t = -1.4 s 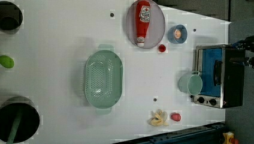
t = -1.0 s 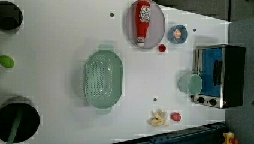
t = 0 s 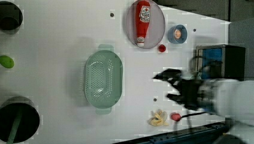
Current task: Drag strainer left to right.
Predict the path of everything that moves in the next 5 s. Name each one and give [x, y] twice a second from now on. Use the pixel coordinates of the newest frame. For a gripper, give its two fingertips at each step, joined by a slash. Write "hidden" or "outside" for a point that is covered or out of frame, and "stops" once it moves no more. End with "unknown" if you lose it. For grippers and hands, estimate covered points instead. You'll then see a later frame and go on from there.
green strainer: [104, 79] [104, 79] [104, 79] [105, 79] [106, 78] [114, 78] [120, 79] [134, 78] [150, 77] [166, 75] [171, 77]
robot gripper: [153, 78]/[166, 96] [124, 76]/[132, 95] [101, 74]/[105, 95] [101, 74]/[105, 92] [108, 68]/[110, 86] [116, 68]/[118, 85] [122, 70]/[124, 88] [136, 70]/[137, 87] [151, 69]/[152, 85] [165, 67]/[167, 83] [171, 68]/[172, 84]

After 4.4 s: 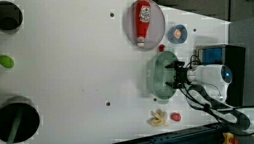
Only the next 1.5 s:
green strainer: [165, 75] [170, 76] [172, 77] [172, 77]
robot gripper: [164, 67]/[166, 83] [170, 68]/[171, 84] [173, 69]/[176, 84] [189, 69]/[196, 87]

